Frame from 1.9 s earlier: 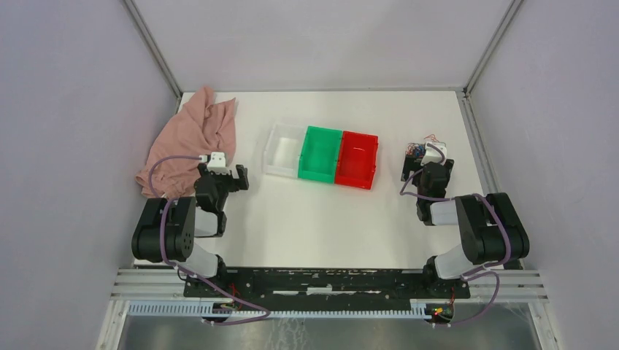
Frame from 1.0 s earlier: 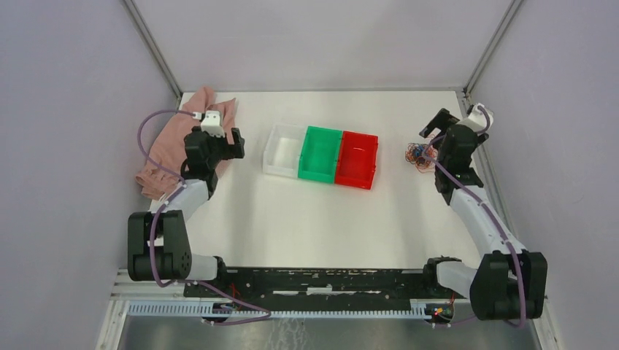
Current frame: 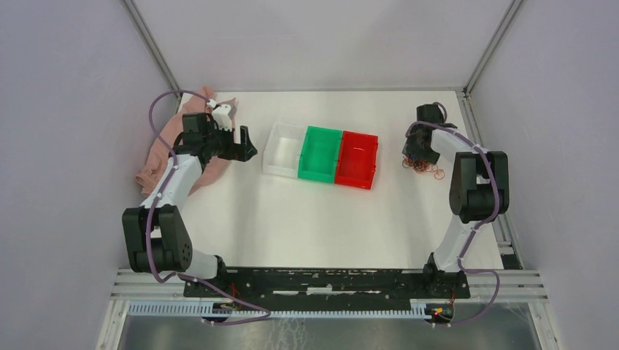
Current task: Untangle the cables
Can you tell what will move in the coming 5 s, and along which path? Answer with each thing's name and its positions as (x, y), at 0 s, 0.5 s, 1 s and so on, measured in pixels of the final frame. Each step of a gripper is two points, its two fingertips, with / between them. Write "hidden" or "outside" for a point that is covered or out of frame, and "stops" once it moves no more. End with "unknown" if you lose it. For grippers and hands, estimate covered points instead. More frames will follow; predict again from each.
tangled multicolour cable bundle: (419, 159) (413, 176) (386, 205) (346, 214) (314, 211) stops
orange cable: (426, 165) (417, 182) (391, 211) (354, 218) (325, 214) (324, 212) stops
orange cable: (418, 161) (412, 179) (384, 208) (344, 217) (314, 214) stops
robot's left gripper: (236, 147)/(256, 151) (237, 147)/(258, 151) (237, 146)/(258, 151) (237, 147)/(257, 151) (237, 149)/(257, 155) (242, 146)/(261, 153) (256, 151)/(275, 156) (262, 156)/(273, 157) (263, 153)/(273, 154) (263, 148)/(272, 149) (260, 141)/(271, 143)
robot's right gripper: (411, 156)/(427, 162) (408, 174)/(415, 178) (380, 206)/(388, 207) (315, 212)/(333, 210) (303, 200)/(325, 197) (339, 200)/(353, 199) (338, 199)/(346, 198) (341, 186)/(348, 185) (338, 186)/(352, 185) (331, 187)/(341, 185) (333, 190)/(337, 190)

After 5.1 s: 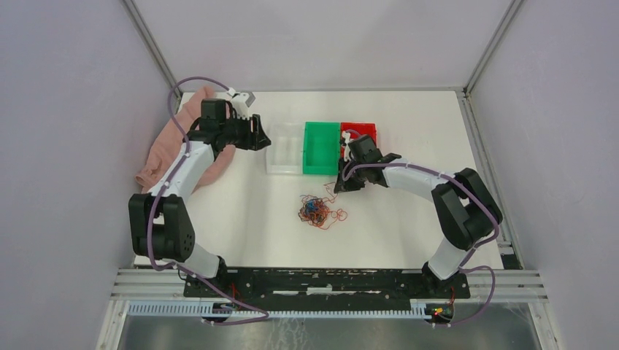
tangled multicolour cable bundle: (313, 211) (311, 210) (310, 192) (284, 211) (292, 201) (292, 192) (290, 190) (286, 194) (286, 194) (289, 202) (291, 210)
orange cable: (325, 208) (324, 199) (298, 172) (282, 183) (287, 180) (284, 171) (283, 165) (282, 162) (280, 150) (278, 137) (272, 111)
orange cable: (313, 214) (311, 212) (310, 192) (285, 218) (292, 207) (285, 196) (285, 196) (286, 200) (286, 198) (286, 206) (285, 214)
robot's left gripper: (260, 140)/(271, 142) (257, 135)/(272, 143) (269, 149)/(279, 168) (287, 175)/(292, 190) (292, 178)/(292, 178) (293, 168)/(293, 168) (294, 157)/(294, 157) (294, 153)/(294, 153) (293, 138)/(293, 138) (286, 107)/(286, 107) (271, 60)/(271, 60)
robot's right gripper: (335, 191)/(336, 191) (329, 170)/(329, 170) (296, 155)/(296, 155) (282, 155)/(282, 155) (274, 157)/(280, 154) (298, 177)/(315, 160) (288, 184)/(300, 165) (271, 173)/(274, 167) (265, 172)/(268, 166) (278, 196)/(286, 186) (283, 198)/(293, 188)

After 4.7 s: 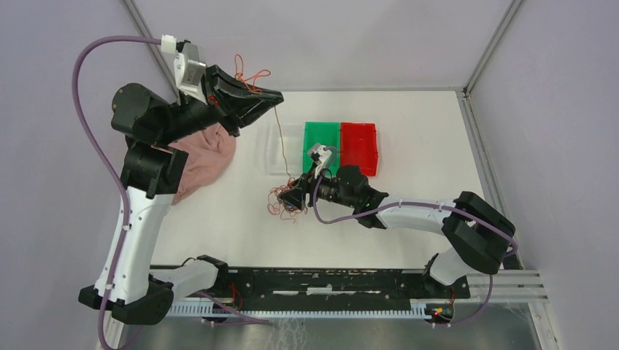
tangled multicolour cable bundle: (288, 200) (293, 215) (293, 222) stops
orange cable: (275, 129) (271, 102) (249, 86) (250, 96) (271, 116) (281, 122) (285, 121) (282, 90) (285, 121) (286, 142) (287, 154)
orange cable: (283, 203) (286, 219) (285, 227) stops
robot's left gripper: (283, 95)/(283, 95) (257, 37)/(257, 37) (233, 20)/(233, 20) (271, 75)/(271, 75) (275, 88)/(275, 88) (282, 89)/(282, 89) (286, 80)/(286, 80) (280, 62)/(280, 62) (288, 97)/(288, 97) (286, 100)/(286, 100) (292, 132)/(292, 132)
robot's right gripper: (280, 195)/(288, 186) (286, 202)/(297, 193) (290, 201)/(303, 191) (279, 168)/(295, 156) (290, 153)/(306, 145) (316, 157)/(337, 152) (328, 154)/(351, 151) (330, 153)/(352, 151) (333, 152)/(355, 151) stops

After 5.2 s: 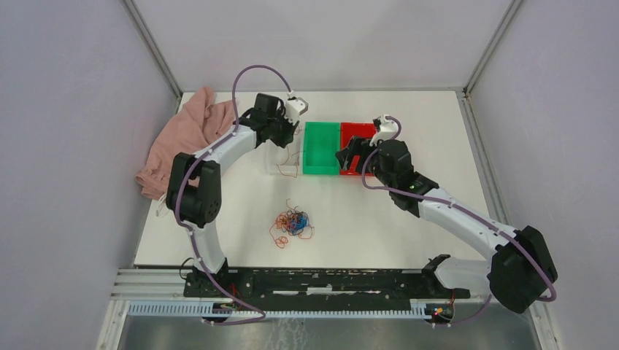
robot's left gripper: (292, 139)/(293, 140) (287, 135)/(295, 144) (286, 122)/(291, 128) (299, 134)/(307, 143) (288, 130)/(297, 138) (274, 131)/(287, 142) (271, 105)/(286, 117) (242, 125)/(258, 130) (237, 120)/(252, 124) stops
robot's right gripper: (338, 152)/(359, 152) (340, 152)/(361, 151) (340, 152)/(362, 151) (338, 154)/(359, 153) (338, 154)/(359, 154) (339, 154)/(359, 154) (319, 166)/(337, 160) (276, 181)/(282, 160) (275, 178)/(278, 158) (275, 169)/(276, 160) (279, 150)/(279, 150)

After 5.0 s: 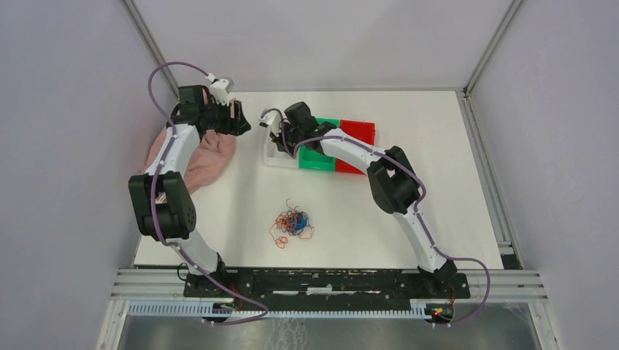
tangled multicolour cable bundle: (293, 223) (293, 223) (293, 223) (293, 223) (293, 223) (293, 223) (293, 223) (292, 221) (287, 199) (296, 202) (297, 204)
orange cable: (284, 228) (284, 228) (284, 228) (284, 228) (284, 228) (284, 228) (284, 228) (282, 223) (282, 190) (285, 186) (287, 178)
red plastic bin: (355, 147) (355, 147) (359, 147) (366, 151) stops
robot's left gripper: (236, 124)/(251, 127) (250, 133)/(262, 135) (259, 135)/(268, 138) (246, 131)/(256, 135) (248, 136)/(258, 140) (279, 188)/(284, 199) (279, 209)/(282, 218) (281, 208)/(281, 208) (282, 167)/(282, 167) (284, 153)/(284, 153) (286, 147)/(286, 147)
robot's right gripper: (279, 149)/(279, 149) (278, 143)/(278, 143) (283, 150)/(283, 150) (281, 156)/(292, 146) (284, 133)/(296, 124) (319, 130)/(344, 123) (322, 154)/(342, 148) (316, 165)/(334, 157) (300, 176)/(316, 164) (282, 178)/(295, 165) (278, 175)/(291, 164)

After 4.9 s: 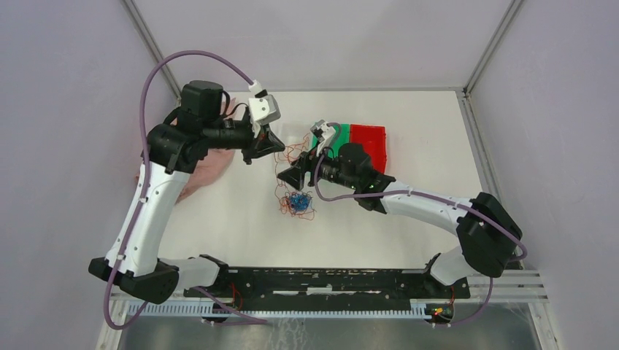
orange cable: (285, 182) (294, 161) (289, 136) (293, 127) (296, 118) (296, 132) (295, 144) stops
robot's left gripper: (286, 148)/(286, 148) (287, 135)/(287, 135) (279, 109)/(279, 109) (279, 110)/(279, 110) (287, 96)/(287, 96) (290, 104)/(290, 104) (291, 128)/(291, 128) (297, 137)/(297, 137) (297, 141)/(300, 145) (289, 112)/(303, 133) (273, 158)/(284, 181)
robot's right gripper: (278, 175)/(291, 164) (279, 175)/(291, 165) (286, 184)/(301, 174) (310, 149)/(330, 143) (330, 150)/(352, 147) (339, 148)/(362, 145) (343, 147)/(365, 146) (343, 149)/(365, 148) (342, 152)/(363, 151) (341, 155)/(363, 152) (330, 172)/(347, 166)

